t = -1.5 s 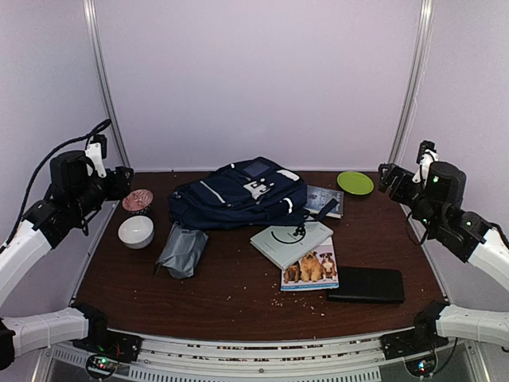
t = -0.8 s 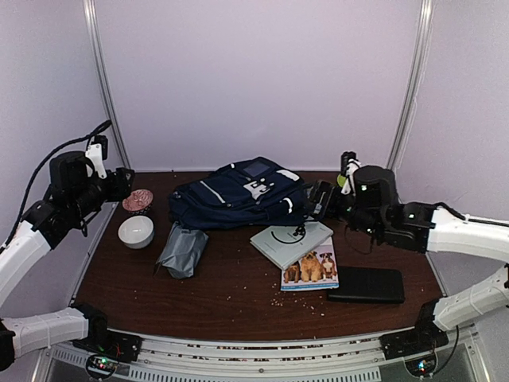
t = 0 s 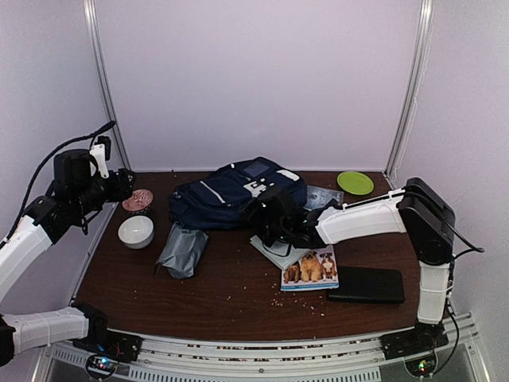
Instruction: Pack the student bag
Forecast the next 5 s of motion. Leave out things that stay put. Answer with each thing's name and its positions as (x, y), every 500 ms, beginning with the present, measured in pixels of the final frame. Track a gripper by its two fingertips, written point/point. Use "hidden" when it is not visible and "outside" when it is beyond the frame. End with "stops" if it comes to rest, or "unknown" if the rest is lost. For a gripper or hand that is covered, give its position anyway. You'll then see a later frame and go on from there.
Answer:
navy blue backpack: (239, 196) (239, 196) (241, 196) (255, 199) (268, 204) (274, 212) (274, 213) (274, 214) (276, 214) (284, 216) (297, 225)
gray zippered pouch: (182, 250) (182, 250) (184, 251) (193, 258) (200, 266) stops
robot's left gripper: (113, 178)/(140, 175) (115, 178)/(142, 175) (115, 179)/(142, 176) (114, 179)/(141, 176) (115, 179)/(142, 176) (117, 180)/(145, 177) (118, 180)/(145, 177) (121, 180)/(148, 178) (134, 184)/(160, 186) (155, 198)/(180, 205) (208, 217)/(231, 232)
robot's right gripper: (240, 209)/(258, 229) (234, 210)/(243, 222) (241, 214)/(241, 214) (260, 181)/(260, 181) (300, 191)/(301, 191) (302, 196)/(323, 207) (251, 205)/(275, 210) (239, 236)/(258, 222) (254, 226)/(255, 226) (299, 213)/(299, 212) (318, 240)/(319, 240)

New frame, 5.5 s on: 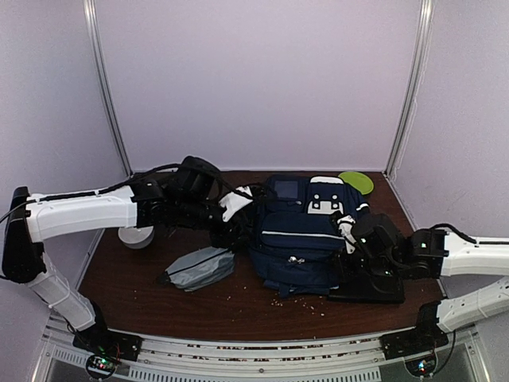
navy blue backpack: (305, 231) (307, 232) (306, 232) (303, 233) (301, 233) (296, 233) (281, 229) (265, 230) (259, 228) (261, 228) (265, 225)
gray zippered pouch: (200, 268) (200, 267) (200, 266) (200, 265) (200, 265) (200, 265) (195, 266) (185, 268) stops
robot's left gripper: (247, 219)/(255, 243) (278, 239)/(277, 264) (277, 235)/(278, 256) (243, 174)/(259, 185) (249, 203)/(265, 207) (250, 217)/(265, 220) (244, 223)/(244, 223) (235, 214)/(235, 214) (214, 187)/(232, 191) (165, 190)/(195, 197) (165, 190)/(192, 202)
robot's right gripper: (330, 258)/(330, 257) (330, 254)/(348, 249) (346, 238)/(367, 244) (349, 225)/(367, 236) (337, 225)/(353, 233) (336, 227)/(338, 228) (312, 202)/(314, 203) (288, 200)/(298, 202) (309, 186)/(329, 195) (299, 222)/(313, 230) (307, 220)/(308, 220)

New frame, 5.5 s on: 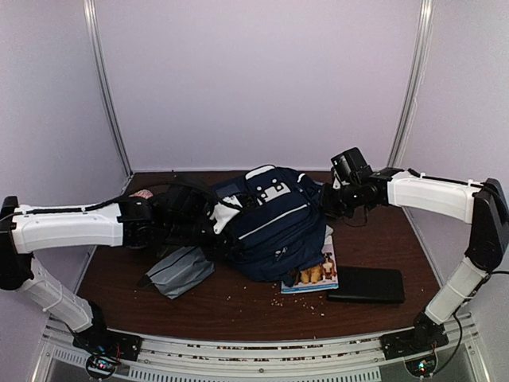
navy blue backpack: (269, 223) (267, 227) (266, 227) (266, 227) (262, 223) (261, 219) (260, 222) stops
robot's left gripper: (230, 226)/(245, 249) (248, 227)/(260, 249) (242, 232)/(255, 255) (245, 235)/(257, 258) (244, 238)/(244, 238) (242, 215)/(242, 215) (243, 216)/(243, 216) (242, 215)/(242, 215) (243, 209)/(243, 209) stops
robot's right gripper: (319, 206)/(321, 207) (318, 207)/(334, 212) (325, 228)/(340, 232) (325, 231)/(339, 234) (323, 233)/(337, 235) (295, 236)/(309, 235) (275, 247)/(289, 244) (283, 257)/(297, 254) (283, 243)/(296, 243) (278, 249)/(290, 248) (287, 251)/(296, 250)

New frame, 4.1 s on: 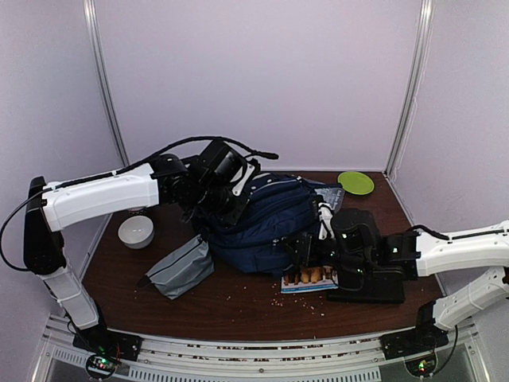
robot's right gripper: (282, 244)/(295, 243) (278, 250)/(289, 249) (291, 249)/(300, 248) (295, 239)/(308, 237) (281, 248)/(294, 245) (281, 250)/(291, 248) (279, 248)/(285, 247) (284, 245)/(287, 245) (291, 243)/(294, 242) (310, 238)/(311, 238) (318, 236)/(320, 236)

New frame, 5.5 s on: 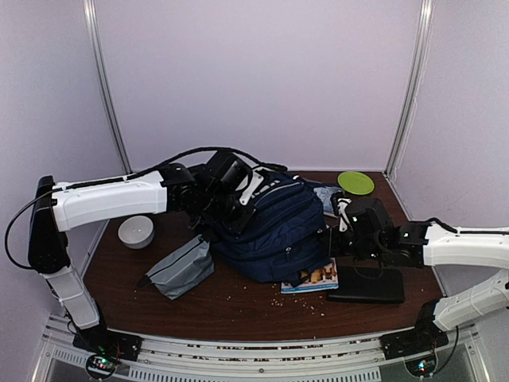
robot's left gripper: (252, 217)/(252, 217) (248, 216)/(248, 216) (251, 223)/(251, 223) (250, 223)/(251, 223) (249, 222)/(249, 223) (249, 225)/(249, 225) (245, 227)/(245, 227) stops
robot's right gripper: (319, 238)/(320, 238) (317, 238)/(318, 238) (312, 251)/(312, 251) (314, 258)/(315, 257) (318, 271)/(329, 268) (319, 258)/(332, 256) (312, 260)/(322, 257) (308, 259)/(317, 257) (308, 259)/(314, 257) (313, 254)/(313, 253) (311, 256)/(322, 252)

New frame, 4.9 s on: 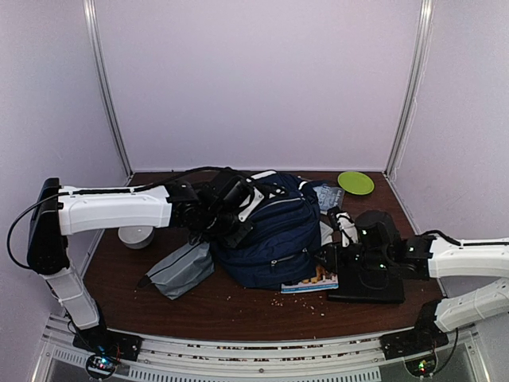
robot's left gripper: (245, 227)/(245, 227) (244, 227)/(244, 227) (243, 227)/(243, 228) (244, 226)/(244, 226) (247, 229)/(247, 229) (257, 220)/(257, 220) (240, 217)/(257, 240) (266, 223)/(285, 247) (277, 231)/(294, 251) (273, 234)/(289, 252) (282, 247)/(283, 248)
robot's right gripper: (311, 256)/(322, 252) (305, 259)/(315, 255) (305, 259)/(312, 256) (310, 255)/(312, 254) (322, 250)/(323, 250) (317, 251)/(318, 251) (302, 259)/(303, 259) (294, 261)/(295, 260) stops

